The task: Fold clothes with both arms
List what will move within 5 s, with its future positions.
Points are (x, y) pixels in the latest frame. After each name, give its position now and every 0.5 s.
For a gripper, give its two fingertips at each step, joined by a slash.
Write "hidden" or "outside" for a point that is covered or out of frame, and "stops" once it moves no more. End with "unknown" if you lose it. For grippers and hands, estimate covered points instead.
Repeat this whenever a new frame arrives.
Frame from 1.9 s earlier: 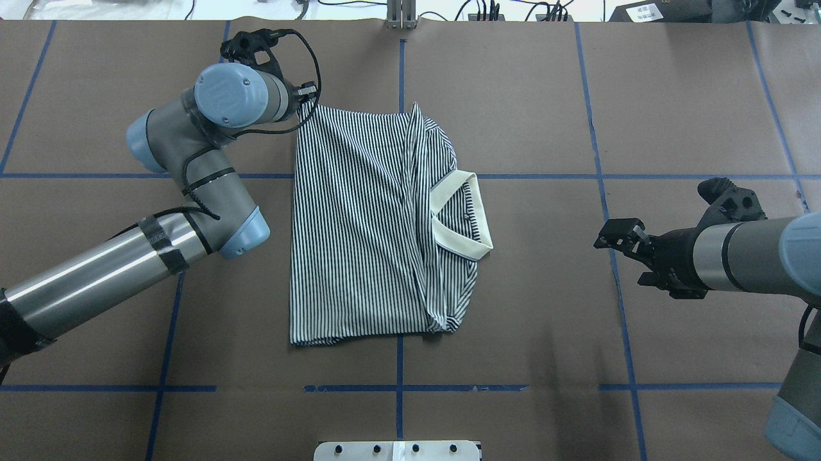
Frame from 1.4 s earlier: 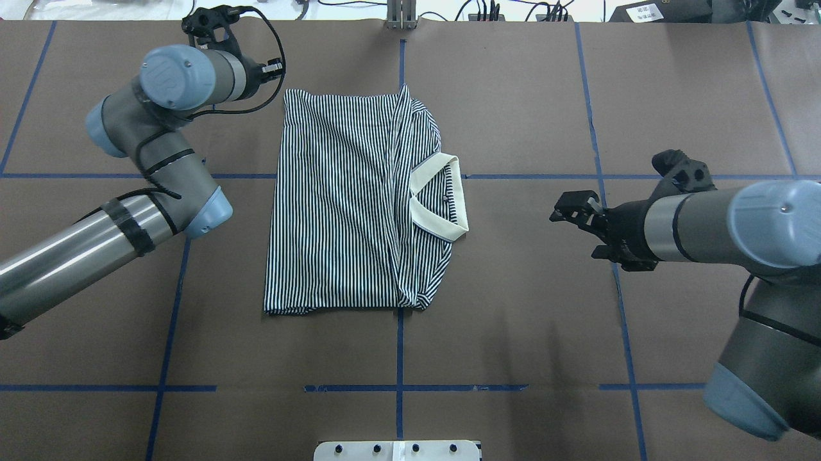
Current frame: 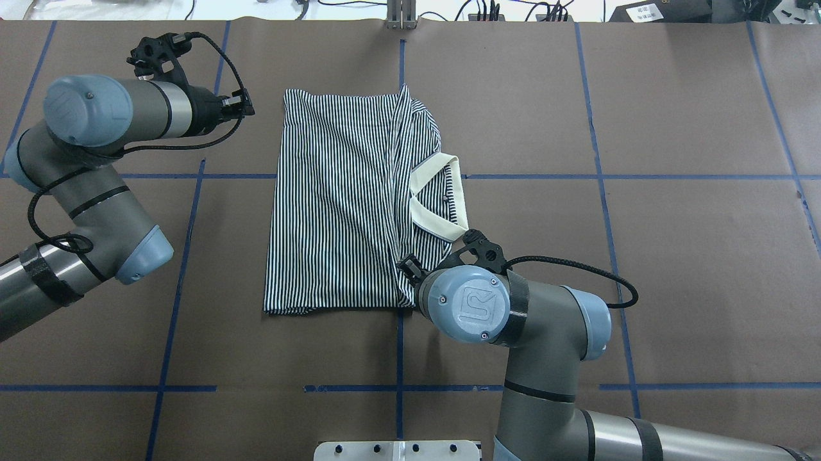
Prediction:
striped shirt with white collar: (357, 204) (357, 204) (357, 204) (357, 204) (359, 207) (362, 212) (366, 216) (367, 218) (367, 218) (369, 221) (376, 236)
robot's left gripper: (243, 112)/(252, 108) (243, 112)/(252, 108) (244, 112)/(253, 108) (245, 111)/(254, 108) (244, 113)/(253, 109) (254, 136)/(263, 132) (279, 249)/(290, 241) (280, 323)/(296, 312) (272, 332)/(290, 320) (275, 331)/(287, 323) (286, 327)/(287, 326)
robot's right gripper: (412, 275)/(442, 309) (403, 278)/(429, 307) (405, 283)/(430, 311) (408, 292)/(426, 311) (414, 304)/(414, 304) (417, 304)/(418, 305) (431, 311)/(431, 312) stops

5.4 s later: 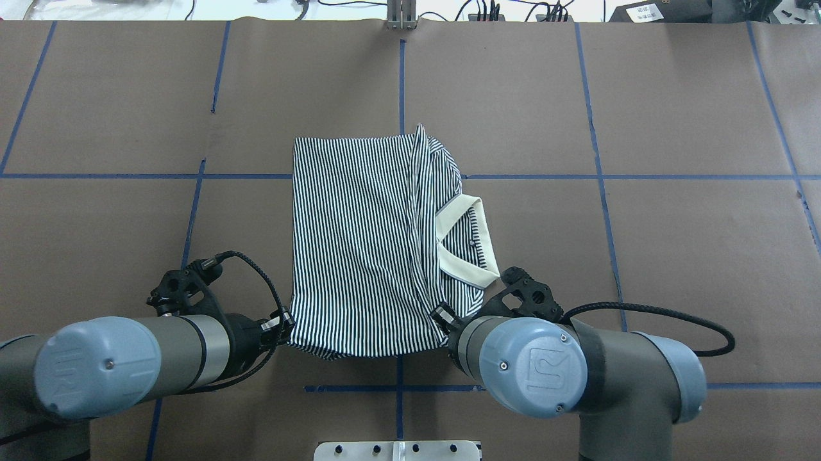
striped shirt with white collar: (382, 247) (382, 233) (381, 218) (379, 202) (381, 185) stops
robot's left gripper: (287, 332)/(288, 332) (294, 268)/(295, 267) (290, 186)/(291, 186) (294, 152)/(294, 152) (281, 123)/(288, 119) (294, 120)/(307, 112) (331, 141)/(331, 141) (339, 135)/(339, 135) (313, 95)/(314, 95) (249, 93)/(249, 93) (85, 64)/(86, 64)
robot's right gripper: (454, 334)/(455, 335) (460, 255)/(461, 256) (429, 175)/(430, 176) (422, 140)/(423, 141) (426, 105)/(435, 113) (417, 83)/(448, 112) (427, 75)/(462, 106) (435, 77)/(470, 108) (446, 78)/(481, 109) (517, 70)/(555, 93) (662, 78)/(707, 85)

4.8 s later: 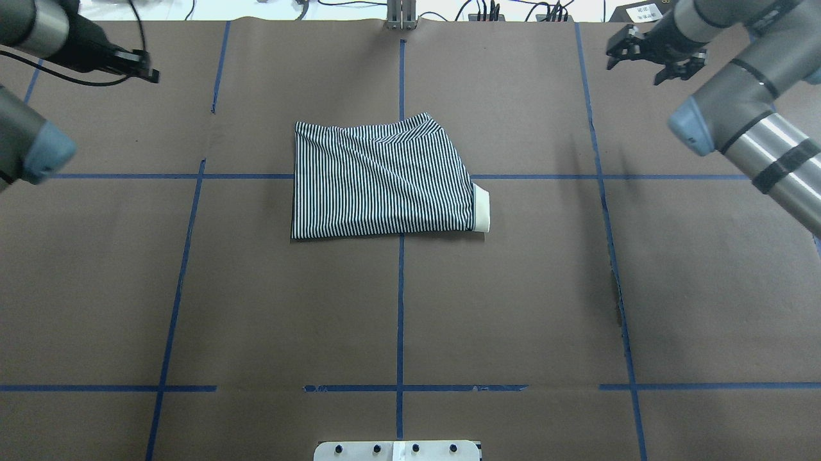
robot's left gripper: (155, 78)/(155, 78) outside outside outside outside outside outside outside outside outside outside
robot's right gripper: (610, 68)/(653, 82) (735, 90)/(780, 92) outside outside outside outside outside outside outside outside outside

